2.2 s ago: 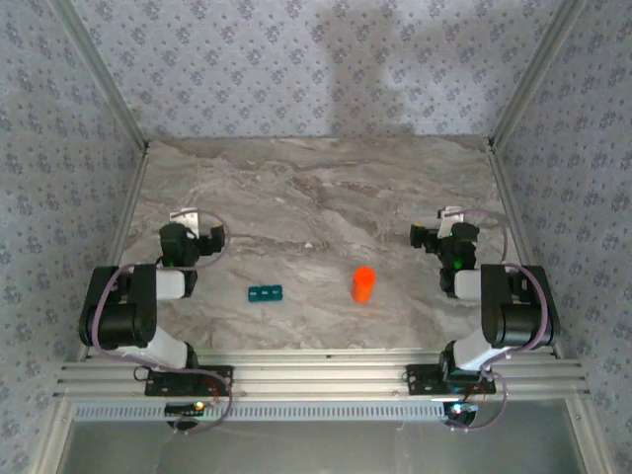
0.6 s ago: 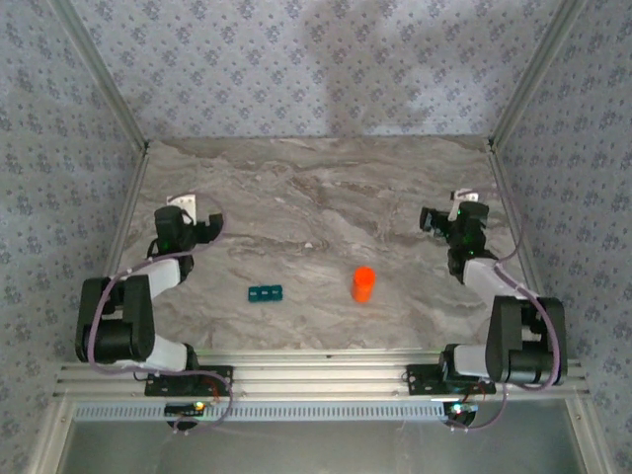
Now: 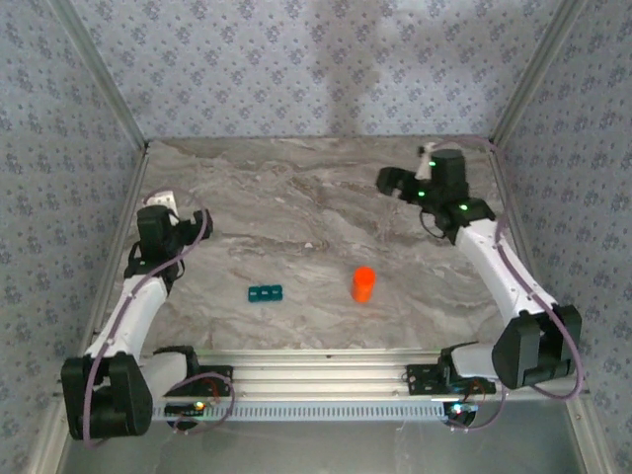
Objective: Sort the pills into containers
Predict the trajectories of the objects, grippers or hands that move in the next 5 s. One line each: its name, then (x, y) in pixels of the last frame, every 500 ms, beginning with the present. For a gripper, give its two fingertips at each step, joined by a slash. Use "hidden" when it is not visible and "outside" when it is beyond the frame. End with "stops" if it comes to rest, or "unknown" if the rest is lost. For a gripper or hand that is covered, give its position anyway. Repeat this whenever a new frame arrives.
teal pill organizer: (265, 293) (265, 293) (265, 293) (265, 294) (264, 297) (263, 300) (263, 301) (264, 298) (266, 293) (277, 272) (293, 241)
robot's left gripper: (166, 222)/(201, 213) (170, 247)/(204, 236) (174, 246)/(208, 235) (175, 246)/(209, 236) (174, 246)/(209, 236) (175, 246)/(209, 236) (175, 244)/(209, 234) (175, 244)/(209, 235) (175, 243)/(210, 233) (189, 234)/(220, 220) (223, 225)/(248, 210)
robot's right gripper: (382, 177)/(412, 185) (293, 246)/(318, 239) (268, 266)/(289, 258) (260, 284)/(279, 274) (260, 306)/(277, 296) (264, 315)/(281, 301) (269, 313)/(283, 298) (270, 309)/(283, 294) (272, 305)/(281, 296) (284, 268)/(295, 262) (303, 237)/(314, 234)

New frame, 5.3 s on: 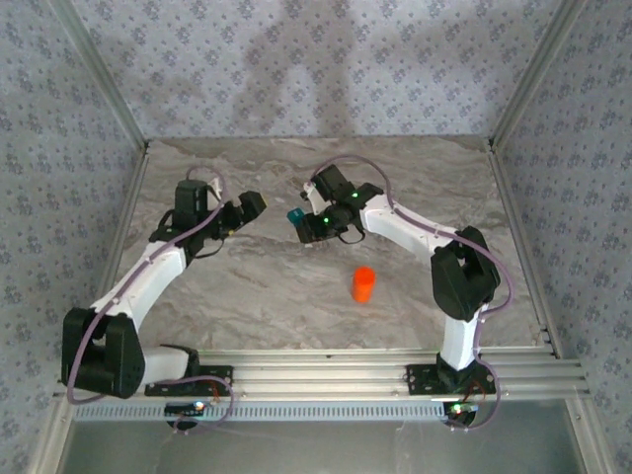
teal pill organizer: (302, 223) (299, 220) (296, 217) (294, 214) (294, 213) (295, 216) (296, 232) (298, 248) (300, 261) (307, 260) (311, 257)
robot's left gripper: (242, 220)/(263, 203) (267, 210)/(284, 192) (277, 207)/(293, 188) (279, 205)/(294, 186) (281, 206)/(297, 187) (284, 205)/(299, 186) (283, 192)/(297, 171) (240, 200)/(258, 178) (229, 219)/(250, 198) stops
robot's right gripper: (302, 237)/(314, 234) (299, 236)/(310, 233) (295, 230)/(306, 228) (292, 229)/(303, 227) (292, 229)/(303, 228) (292, 228)/(303, 227) (294, 229)/(305, 228) (303, 248)/(314, 244) (305, 276)/(313, 268) (312, 276)/(324, 263) (321, 259)/(335, 247)

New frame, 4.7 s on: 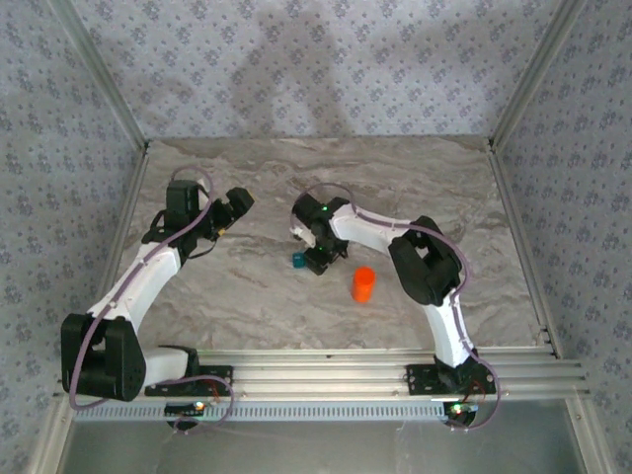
robot's left gripper: (229, 220)/(250, 200) (230, 222)/(252, 203) (232, 230)/(259, 217) (247, 234)/(277, 230) (257, 237)/(288, 241) (272, 244)/(300, 258) (276, 249)/(302, 268) (275, 250)/(301, 270) (266, 241)/(294, 258) (264, 237)/(293, 250) (268, 227)/(298, 239)
robot's right gripper: (319, 269)/(332, 256) (320, 248)/(336, 239) (318, 240)/(336, 236) (315, 246)/(332, 242) (316, 253)/(333, 249) stops

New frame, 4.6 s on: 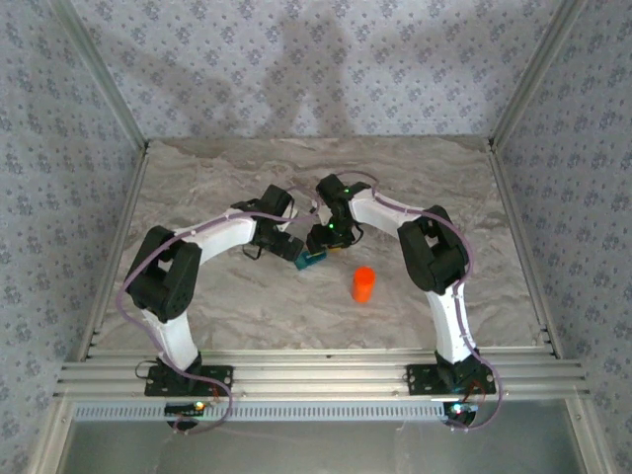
teal pill organizer: (311, 258) (310, 257) (311, 256) (312, 256) (313, 256) (313, 254) (316, 252) (322, 251) stops
robot's left gripper: (264, 238)/(293, 252) (268, 223)/(298, 234) (267, 219)/(299, 222) (275, 247)/(303, 245) (287, 256)/(315, 256) (293, 265)/(321, 265) (302, 255)/(330, 254) (307, 250)/(334, 249) (304, 243)/(332, 245) (272, 241)/(301, 239) (253, 248)/(281, 245)
robot's right gripper: (314, 254)/(329, 252) (316, 252)/(332, 250) (326, 238)/(344, 237) (338, 223)/(371, 221) (372, 210)/(410, 205) (384, 228)/(421, 230) (381, 243)/(415, 249) (380, 249)/(412, 254) (369, 260)/(401, 263) (355, 271)/(387, 268) (353, 277)/(382, 271)

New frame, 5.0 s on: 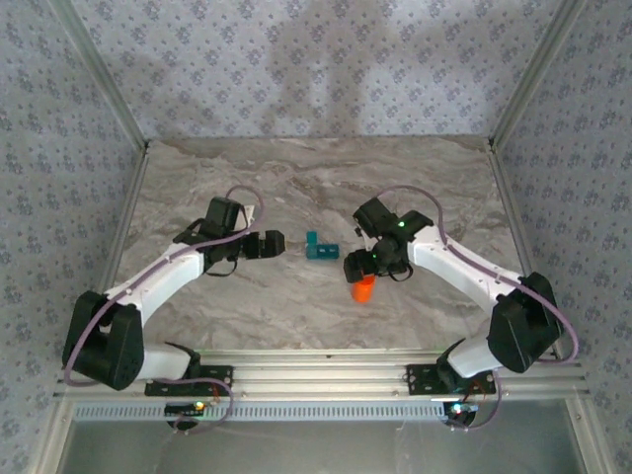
orange pill bottle: (363, 284) (363, 284) (363, 284) (362, 284) (357, 277) (358, 248) (349, 220) (339, 204) (333, 207) (324, 207) (321, 207)
robot's left gripper: (253, 248)/(282, 245) (252, 250)/(280, 246) (252, 249)/(280, 246) (251, 248)/(280, 245) (245, 242)/(276, 239) (246, 224)/(277, 223) (269, 215)/(297, 227) (292, 213)/(314, 236) (302, 204)/(322, 228) (310, 199)/(327, 222) (314, 202)/(328, 221)
robot's right gripper: (353, 277)/(382, 271) (353, 282)/(377, 276) (353, 284)/(376, 277) (355, 285)/(373, 280) (350, 277)/(367, 272) (351, 245)/(368, 242) (347, 204)/(363, 205) (335, 197)/(349, 198) (330, 201)/(343, 202) (322, 201)/(334, 203) (320, 200)/(332, 202)

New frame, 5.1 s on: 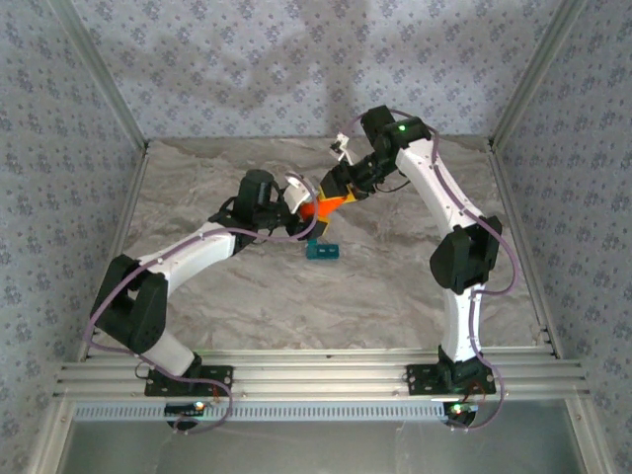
orange pill bottle: (321, 207) (318, 199) (314, 190) (313, 185) (316, 185) (318, 186) (319, 187) (319, 185) (316, 180) (314, 178) (320, 184)
robot's left gripper: (315, 201)/(328, 220) (318, 204)/(329, 219) (318, 207)/(328, 220) (304, 193)/(316, 203) (307, 193)/(319, 205) (312, 194)/(322, 206) (313, 195)/(323, 207) (313, 193)/(324, 205) (313, 191)/(322, 201) (306, 185)/(316, 195) (314, 187)/(324, 200)
robot's right gripper: (320, 200)/(331, 202) (320, 200)/(331, 203) (321, 199)/(332, 202) (352, 184)/(366, 195) (363, 162)/(377, 178) (336, 159)/(353, 176) (322, 162)/(339, 177) (322, 164)/(333, 175) (321, 162)/(330, 167) (346, 154)/(362, 167) (350, 154)/(364, 176)

